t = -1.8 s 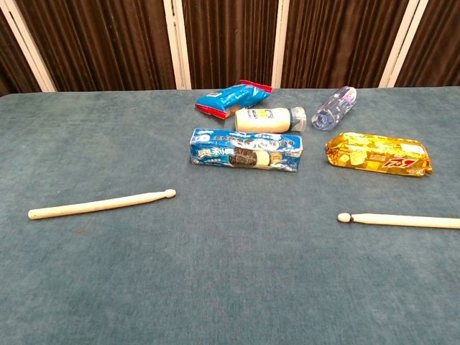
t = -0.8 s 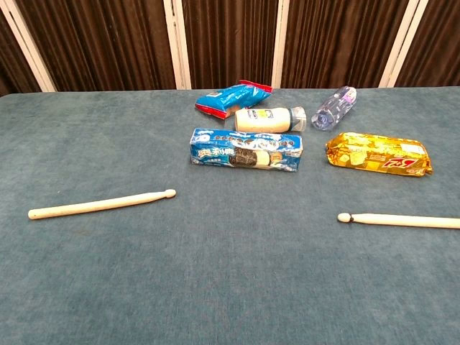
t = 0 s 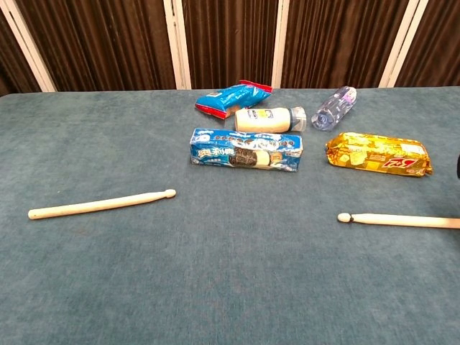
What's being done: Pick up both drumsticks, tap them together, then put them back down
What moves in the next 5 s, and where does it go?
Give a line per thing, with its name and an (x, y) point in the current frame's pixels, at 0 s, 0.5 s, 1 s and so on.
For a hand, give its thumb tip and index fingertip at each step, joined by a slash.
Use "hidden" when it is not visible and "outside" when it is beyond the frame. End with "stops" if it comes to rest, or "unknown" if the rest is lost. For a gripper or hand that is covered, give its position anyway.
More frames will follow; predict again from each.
right hand: (459, 208)/(459, 178) (459, 225)/(448, 198) (457, 229)/(446, 203) (452, 231)/(443, 206) (447, 229)/(442, 209) (445, 229)/(445, 214) (443, 230)/(446, 217) (444, 229)/(447, 217) (442, 229)/(446, 217) (440, 229)/(445, 217) (438, 229)/(443, 217)

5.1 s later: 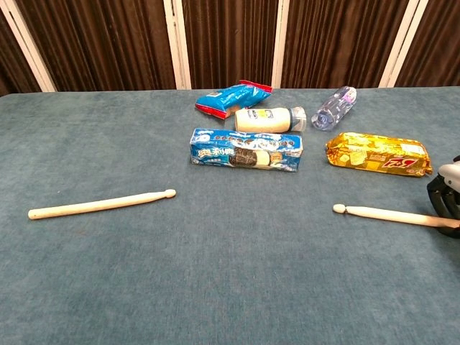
wooden drumstick with black ring: (405, 217) (397, 205) (389, 173) (405, 91) (408, 45) (399, 34) (399, 31) (402, 31) (402, 35) (411, 31) (412, 30)
left hand: outside outside outside outside outside (14, 194)/(36, 155) (31, 212)/(51, 178) (47, 221)/(60, 193) (60, 211)/(70, 187) (70, 216)/(78, 197) (71, 222)/(78, 204)
right hand: (438, 229)/(442, 216) (431, 218)/(434, 203) (418, 192)/(422, 176) (431, 124)/(439, 106) (431, 79)/(439, 61) (418, 63)/(426, 44) (416, 59)/(424, 40) (421, 60)/(429, 41) (425, 67)/(433, 48) (434, 63)/(443, 44) (436, 61)/(445, 44)

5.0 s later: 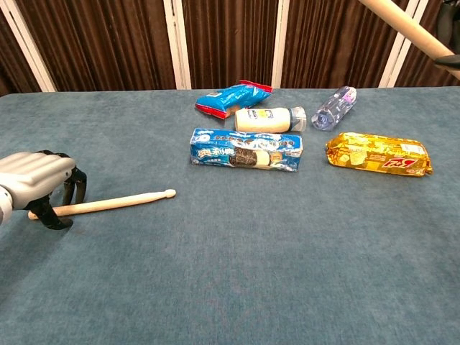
plain wooden drumstick: (102, 205) (101, 206) (100, 208) (99, 208) (98, 206) (98, 205) (98, 206) (98, 207) (94, 209) (90, 210) (89, 211)
left hand: (71, 222)/(78, 204) (71, 222)/(77, 205) (72, 222)/(77, 207) (70, 222)/(73, 208) (66, 218)/(73, 198) (65, 217)/(75, 195) (70, 219)/(77, 202) (68, 220)/(74, 206) (63, 219)/(67, 208) (59, 219)/(62, 208) (59, 219)/(62, 208)
right hand: (436, 61)/(445, 44) (438, 63)/(447, 45) (441, 64)/(449, 46) (441, 63)/(450, 45) (440, 64)/(448, 46) (440, 64)/(449, 46) (444, 63)/(453, 45) (447, 62)/(456, 43) (446, 63)/(454, 44) (440, 64)/(448, 46) (442, 60)/(450, 42)

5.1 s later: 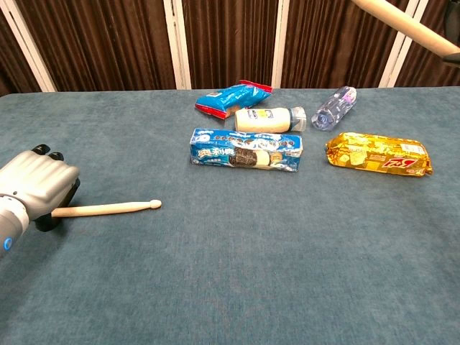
wooden drumstick with black ring: (410, 27) (410, 25) (411, 22) (411, 15) (405, 9) (385, 6) (365, 11) (335, 13) (299, 26) (271, 32) (252, 35)
plain wooden drumstick: (88, 211) (87, 208) (85, 200) (82, 175) (81, 129) (94, 86) (81, 46) (106, 39) (163, 44) (192, 50) (202, 52)
left hand: (60, 219)/(62, 208) (57, 217)/(58, 206) (54, 209)/(55, 197) (52, 188)/(54, 173) (55, 149)/(52, 132) (70, 113)/(65, 95) (50, 73)/(45, 55) (96, 73)/(86, 56) (143, 85)/(134, 68) (170, 95)/(161, 79) (184, 97)/(175, 80)
right hand: (443, 59)/(451, 41) (443, 57)/(451, 39) (443, 54)/(451, 36) (443, 46)/(450, 28) (439, 39)/(446, 21) (415, 32)/(422, 14) (402, 41)/(409, 23) (369, 43)/(377, 26) (332, 53)/(340, 35) (304, 57)/(312, 40) (286, 60)/(294, 45)

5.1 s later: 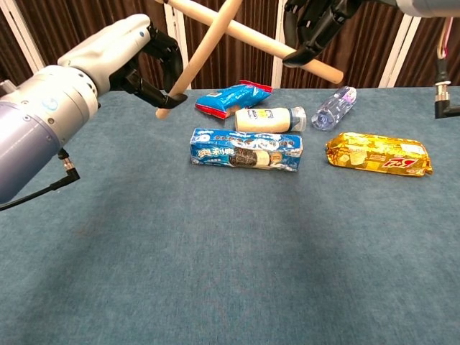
wooden drumstick with black ring: (249, 36) (255, 42) (313, 39) (372, 72) (409, 120) (416, 131) (407, 170) (400, 194) (399, 199) (400, 196) (400, 195)
plain wooden drumstick: (203, 52) (192, 61) (136, 96) (88, 152) (86, 179) (109, 197) stops
left hand: (186, 96)/(178, 80) (185, 106)/(176, 88) (118, 124)/(116, 105) (67, 171)/(68, 155) (59, 195)/(64, 177) (59, 201)/(79, 166) (4, 151)/(31, 105) outside outside outside outside
right hand: (283, 61)/(291, 46) (289, 68)/(298, 52) (344, 62)/(352, 45) (405, 89)/(408, 72) (442, 133)/(445, 118) (451, 142)/(453, 128) (443, 178)/(445, 165) (431, 200)/(431, 186) (431, 206)/(432, 193) (438, 208)/(422, 188) (450, 170)/(416, 127)

